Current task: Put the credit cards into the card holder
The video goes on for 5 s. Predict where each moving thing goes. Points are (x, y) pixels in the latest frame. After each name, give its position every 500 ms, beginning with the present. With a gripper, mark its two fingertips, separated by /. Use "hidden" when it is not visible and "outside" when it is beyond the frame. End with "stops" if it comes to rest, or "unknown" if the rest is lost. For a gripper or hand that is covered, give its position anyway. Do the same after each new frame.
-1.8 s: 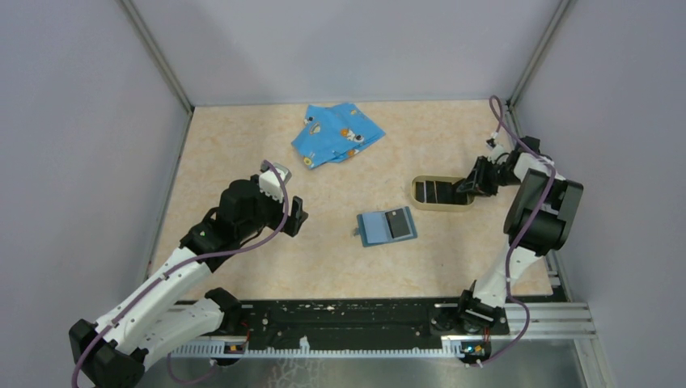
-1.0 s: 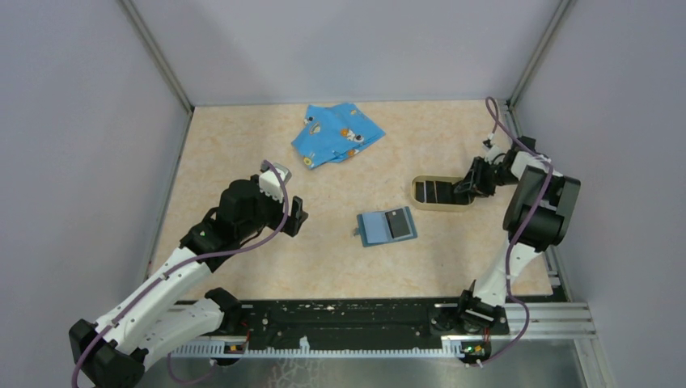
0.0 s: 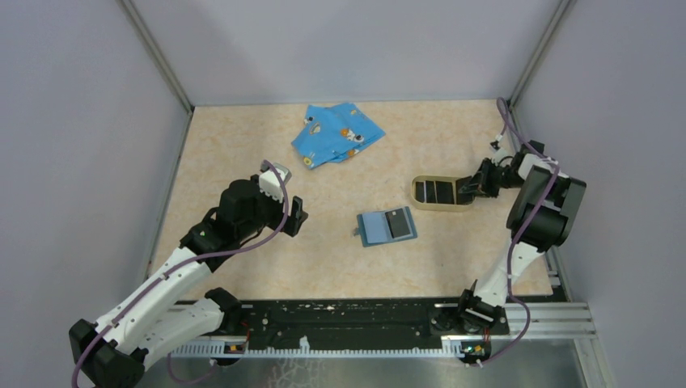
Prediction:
black credit card: (460, 191) (456, 189) (454, 190) (458, 189) (468, 180) (468, 169) (429, 176) (399, 200) (391, 207) (386, 210) (383, 213)
robot's left gripper: (280, 199)/(306, 214) (280, 199)/(306, 214) (280, 200)/(306, 214) (280, 200)/(306, 214) (280, 200)/(306, 214) (283, 200)/(308, 214) (315, 227)/(329, 237) (331, 241)/(337, 252) (343, 246)/(350, 258) (353, 248)/(360, 261) (360, 249)/(367, 263)
robot's right gripper: (459, 192)/(459, 192) (453, 189)/(454, 190) (454, 190)/(455, 191) (459, 190)/(460, 190) (471, 185)/(471, 185) (473, 170)/(474, 170) (415, 183)/(415, 182) (397, 202)/(397, 202) (390, 207)/(390, 207) (385, 211)/(385, 210) (382, 214)/(382, 214)

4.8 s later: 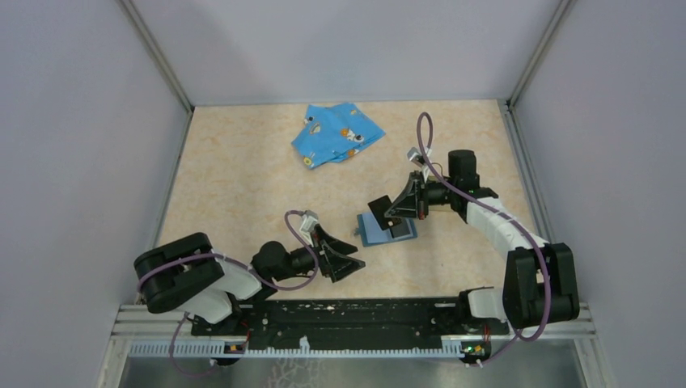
black credit card: (384, 212) (383, 213) (381, 214) (381, 214) (380, 214) (380, 214) (379, 214) (376, 216) (379, 230) (381, 227) (389, 222)
robot's left gripper: (358, 248)/(365, 262) (361, 250)/(370, 264) (364, 250)/(372, 263) (363, 253)/(372, 266) (369, 248)/(378, 262) (377, 234)/(384, 245) (384, 226)/(384, 227) (377, 231)/(377, 231) (376, 245)/(376, 245) (371, 237)/(373, 241) (327, 227)/(339, 240)

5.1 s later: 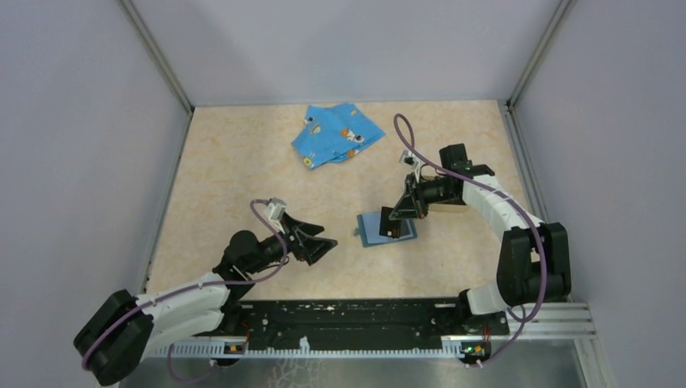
robot's left gripper: (324, 228)/(336, 240) (323, 236)/(335, 242) (337, 236)/(348, 241) (364, 229)/(371, 230) (365, 236)/(372, 238) (366, 236)/(372, 238) (372, 230)/(377, 232) (373, 232)/(376, 233) (370, 232)/(371, 232) stops

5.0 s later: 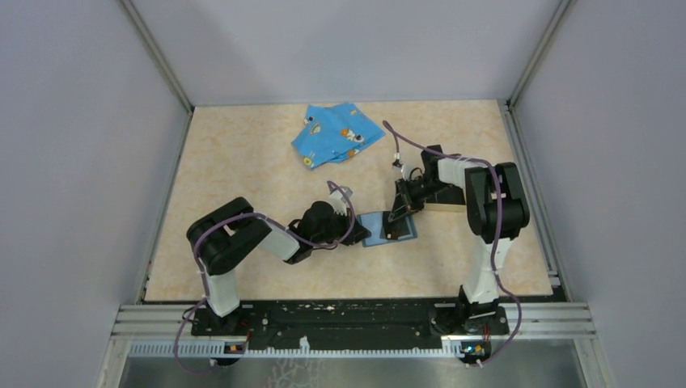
black credit card: (394, 225) (394, 225) (393, 225) (391, 225) hidden hidden hidden hidden hidden hidden (367, 221)
robot's left gripper: (369, 232)/(369, 232) (369, 231)/(369, 231) (369, 231)/(369, 231) (367, 232)/(369, 232) (396, 226)/(400, 228) (393, 224)/(399, 225) (398, 222)/(405, 223) (393, 221)/(400, 220) (383, 221)/(393, 220) (377, 217)/(391, 220) (330, 230)/(353, 242)
robot's right gripper: (389, 221)/(389, 221) (390, 222)/(390, 222) (386, 222)/(386, 222) (384, 223)/(385, 223) (383, 223)/(385, 223) (383, 223)/(385, 223) (383, 223)/(384, 223) (381, 222)/(384, 223) (381, 217)/(385, 217) (389, 203)/(394, 201) (393, 212)/(394, 200)

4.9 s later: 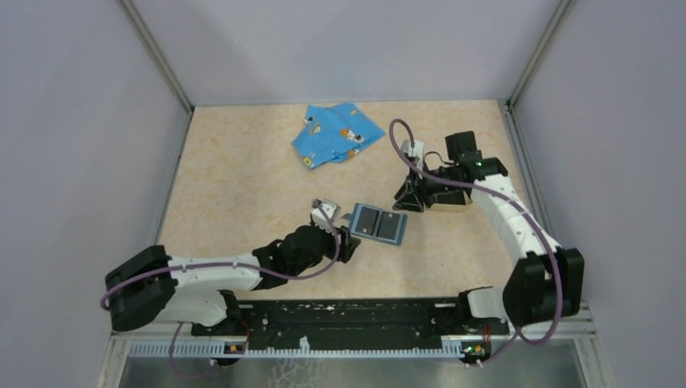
black credit card: (367, 221) (367, 221) (367, 221) (367, 221) (367, 221) (367, 221) (370, 221) (376, 221) (382, 222) hidden hidden
blue card holder: (376, 224) (376, 224) (376, 224) (376, 224) (376, 224) (376, 224) (379, 225) (385, 226) (390, 227) (393, 228) (396, 230)
robot's left gripper: (341, 229)/(360, 239) (321, 235)/(345, 246) (319, 231)/(343, 240) (322, 232)/(346, 241) (322, 226)/(348, 233) (329, 216)/(351, 221) (344, 215)/(344, 215) (362, 209)/(362, 209) (386, 223)/(386, 223) (402, 237)/(402, 237) (402, 244)/(405, 244)
robot's right gripper: (392, 206)/(394, 198) (396, 233)/(397, 216) (397, 230)/(397, 212) (397, 231)/(397, 212) (397, 231)/(397, 212) (398, 232)/(397, 213) (398, 233)/(398, 214) (400, 219)/(402, 214) (407, 213)/(407, 213) (407, 210)/(408, 210) (401, 213)/(401, 212)

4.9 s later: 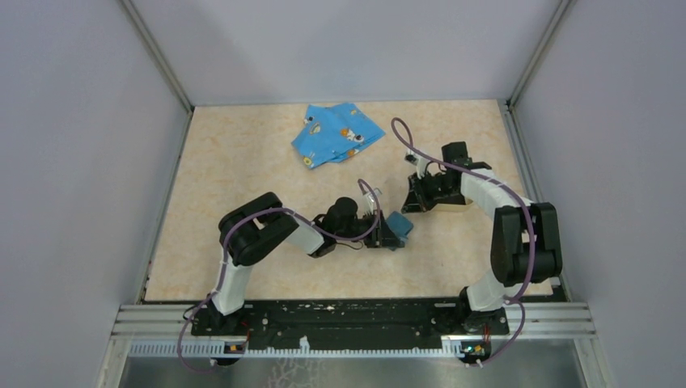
robot's left gripper: (402, 244)/(404, 244) (401, 252)/(407, 251) (379, 242)/(387, 248) (340, 232)/(358, 237) (347, 242)/(362, 244) (353, 240)/(367, 241) (356, 240)/(369, 241) (357, 240)/(369, 241) (357, 240)/(370, 241) (360, 240)/(371, 241) (363, 240)/(374, 240)
robot's right gripper: (402, 211)/(402, 210) (400, 224)/(400, 224) stops

